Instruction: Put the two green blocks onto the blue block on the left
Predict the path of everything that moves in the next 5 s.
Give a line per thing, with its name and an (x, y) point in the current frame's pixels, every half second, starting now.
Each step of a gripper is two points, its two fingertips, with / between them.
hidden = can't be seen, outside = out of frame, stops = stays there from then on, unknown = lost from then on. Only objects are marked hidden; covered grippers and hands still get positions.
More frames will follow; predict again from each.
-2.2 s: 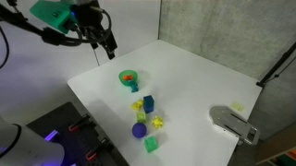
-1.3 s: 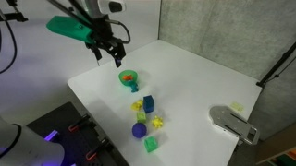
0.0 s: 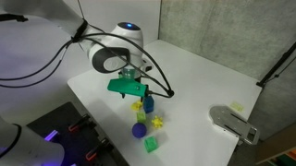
lime green block: (141, 117) (141, 117) (141, 117) (141, 117) (141, 117) (141, 117) (142, 117) (146, 113) (147, 107) (146, 99) (146, 97)
gripper: (141, 101)/(125, 97) (142, 106)/(126, 103) (143, 109)/(128, 106) (145, 110)/(130, 108) (148, 112)/(134, 110) (147, 116)/(134, 115) (146, 117)/(138, 115) (150, 113)/(142, 111) (151, 105)/(143, 103) (150, 99)/(143, 95) (148, 99)/(143, 94)

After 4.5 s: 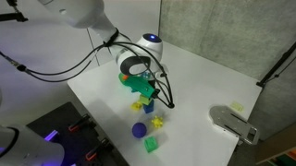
gripper: (150, 99)/(143, 95) (148, 99)/(144, 94) (150, 98)/(146, 92) (151, 98)/(148, 92) (152, 99)/(148, 92) (153, 97)/(146, 88) (157, 101)/(149, 90) (155, 120)/(146, 106) (153, 141)/(145, 125) (154, 153)/(146, 138) (155, 157)/(147, 141)

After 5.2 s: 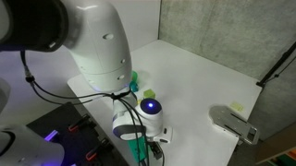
emerald green block: (151, 144) (151, 144) (151, 144) (151, 144) (151, 144) (150, 144) (150, 142) (153, 128) (152, 107) (150, 92) (149, 87)
gripper: (155, 155)/(147, 140) (156, 146)/(148, 131) (155, 146)/(147, 131) (155, 151)/(147, 135) (156, 151)/(149, 136) (155, 151)/(148, 137) (154, 147)/(150, 138) (158, 130)/(153, 122) (156, 107)/(150, 100) (153, 92)/(147, 87) (152, 87)/(146, 83)

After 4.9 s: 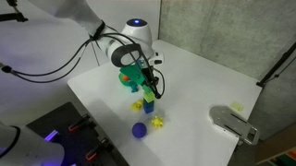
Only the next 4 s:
gripper: (152, 88)/(145, 83) (153, 88)/(147, 84) (153, 90)/(147, 86) (153, 91)/(147, 87) (154, 91)/(144, 84) (152, 83)/(141, 76) (145, 80)/(133, 72) (130, 83)/(117, 72) (112, 75)/(100, 64)

